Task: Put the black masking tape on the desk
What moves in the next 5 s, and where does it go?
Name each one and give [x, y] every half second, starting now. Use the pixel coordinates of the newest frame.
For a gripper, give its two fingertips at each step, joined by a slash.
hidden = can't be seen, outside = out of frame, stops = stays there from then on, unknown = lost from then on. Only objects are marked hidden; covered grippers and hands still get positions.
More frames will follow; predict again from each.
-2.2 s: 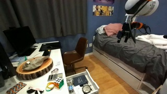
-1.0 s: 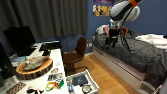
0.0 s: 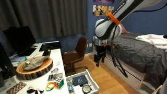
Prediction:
gripper: [103, 62]/[98, 66] [100, 63]/[96, 68] [90, 69]/[88, 76] [87, 78]/[87, 85] [89, 79]/[91, 86] [89, 80]/[91, 87] [89, 80]/[91, 87] [87, 83]/[88, 89] [87, 84]/[88, 90] [87, 86]/[87, 88] [87, 85]/[87, 86]

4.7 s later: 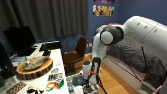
black masking tape roll: [87, 90] [87, 88] [84, 83] [83, 81] [81, 76] [76, 66] [69, 60] [63, 61] [61, 62] [61, 64] [61, 67]
gripper: [87, 86]/[87, 87] [88, 83]/[88, 84] [85, 79]/[85, 80] [84, 77]/[84, 78] [84, 75]/[84, 76] [79, 63]/[79, 64] [72, 58]/[71, 58] [67, 60]/[66, 60] [66, 60]/[65, 61] [66, 62]/[65, 63] [66, 65]/[65, 65]

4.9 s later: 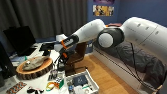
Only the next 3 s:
gripper: [66, 64]/[65, 65] [64, 66]/[63, 66] [64, 64]/[60, 66] [63, 56]/[57, 60] [58, 56]/[55, 61] [60, 60]/[59, 65] [66, 62]/[66, 68]

